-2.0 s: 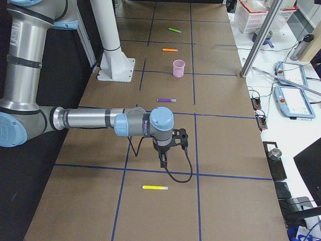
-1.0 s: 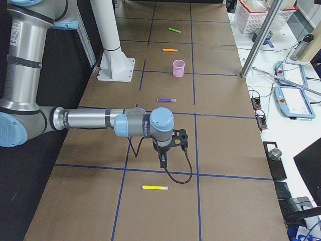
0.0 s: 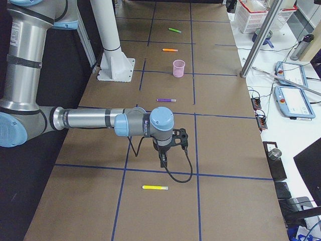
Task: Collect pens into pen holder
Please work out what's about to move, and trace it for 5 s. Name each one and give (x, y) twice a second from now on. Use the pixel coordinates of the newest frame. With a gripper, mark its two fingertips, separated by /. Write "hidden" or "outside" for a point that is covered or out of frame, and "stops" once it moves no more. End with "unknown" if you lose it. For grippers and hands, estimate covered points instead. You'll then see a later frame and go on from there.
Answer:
green pen: (175, 30) (175, 30) (175, 30) (175, 30) (175, 30) (175, 30) (175, 30) (175, 30) (176, 31) (182, 30) (185, 34)
robot's left gripper: outside (178, 6)/(174, 10) (180, 17)/(175, 20) (181, 24)/(176, 28) (180, 28)/(176, 31) (179, 29)/(175, 32) (179, 30)/(175, 33) (178, 31)/(175, 33) (179, 31)/(178, 32) (185, 29)/(184, 30) (188, 34)/(187, 35)

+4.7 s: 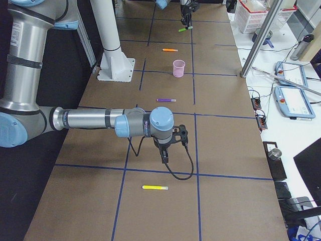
green pen: (186, 29) (184, 39) (183, 49) (183, 56) hidden hidden hidden hidden hidden hidden hidden
robot's left gripper: (188, 29)/(187, 30) (186, 39)/(185, 40) (186, 49)/(185, 51) (185, 55)/(184, 57) (184, 54)/(182, 60) (186, 50)/(183, 57) stops
robot's right gripper: (162, 142)/(165, 159) (162, 142)/(165, 159) (162, 142)/(164, 159) (162, 142)/(164, 160) (161, 144)/(163, 161) (157, 157)/(158, 175) (155, 175)/(155, 192) (156, 181)/(155, 198) (159, 179)/(158, 194) (158, 181)/(157, 193) (157, 184)/(156, 192)

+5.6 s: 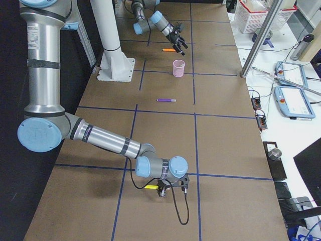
yellow pen: (157, 187) (171, 161) (182, 122) (188, 92) (187, 74) (186, 58) hidden hidden hidden hidden hidden
robot's left gripper: (187, 49)/(184, 56) (187, 49)/(184, 55) (188, 49)/(185, 55) (191, 45)/(189, 51) (192, 41)/(190, 46) (191, 41)/(188, 45) (189, 41)/(187, 45) (188, 40)/(186, 45) (187, 41)/(184, 46) (178, 43)/(176, 48) (173, 44)/(172, 49)
robot's right gripper: (158, 186)/(158, 189) (172, 163)/(173, 166) (185, 114)/(186, 116) (188, 72)/(188, 74) (185, 51)/(185, 53) (186, 49)/(186, 51) (183, 52)/(183, 54) (183, 56)/(183, 58) (182, 53)/(183, 59) (181, 48)/(181, 58) (182, 51)/(182, 62)

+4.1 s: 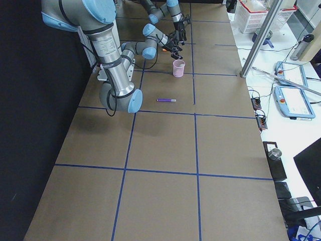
orange pen: (170, 50) (170, 50) (170, 50) (170, 50) (170, 50) (170, 50) (171, 50) (174, 49) (180, 50) (184, 52) (184, 55)
robot's left gripper: (186, 42)/(184, 46) (177, 43)/(175, 48) (173, 44)/(171, 50) (175, 47)/(173, 52) (174, 49)/(174, 52) (174, 50)/(173, 52) (173, 51)/(173, 52) (179, 50)/(178, 51) (187, 48)/(186, 49) (187, 51)/(186, 52) (186, 54)/(185, 55)

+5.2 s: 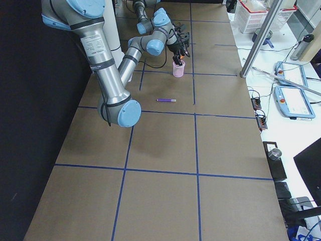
purple pen: (166, 100) (166, 100) (166, 100) (166, 100) (166, 100) (166, 100) (166, 100) (167, 98) (168, 93) (173, 80) (178, 66)
robot's left gripper: (185, 56)/(184, 57) (186, 54)/(183, 58) (187, 51)/(184, 55) (187, 50)/(185, 55) (187, 50)/(185, 54) (187, 49)/(185, 54) (187, 49)/(185, 53) (186, 47)/(184, 51) (185, 44)/(183, 48) (184, 40)/(182, 45) (184, 39)/(182, 43)
robot's right gripper: (183, 54)/(181, 65) (181, 64)/(180, 74) (179, 78)/(177, 87) (178, 89)/(176, 98) (174, 93)/(173, 102) (171, 96)/(169, 104) (169, 99)/(169, 103) (169, 99)/(169, 101) (171, 93)/(170, 95) (177, 79)/(177, 81) (184, 64)/(183, 66)

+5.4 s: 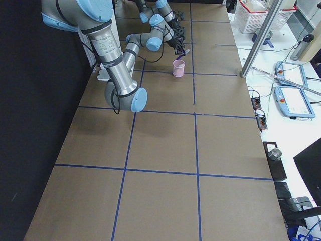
purple pen: (183, 55) (181, 59) (178, 63) (177, 66) hidden hidden (180, 66) stops
robot's left gripper: (184, 38)/(182, 43) (184, 38)/(182, 43) (184, 38)/(182, 43) (184, 38)/(182, 43) (185, 32)/(182, 38) (187, 22)/(184, 27) (190, 10)/(187, 14) outside/(186, 2) outside outside outside
robot's right gripper: (185, 54)/(185, 56) (183, 54)/(183, 56) (184, 56)/(184, 59) (182, 50)/(182, 58) (185, 59)/(185, 69) (187, 87)/(189, 98) (188, 109)/(191, 122) (187, 129)/(191, 145) (177, 145)/(181, 162) (180, 150)/(183, 167) (179, 151)/(182, 168)

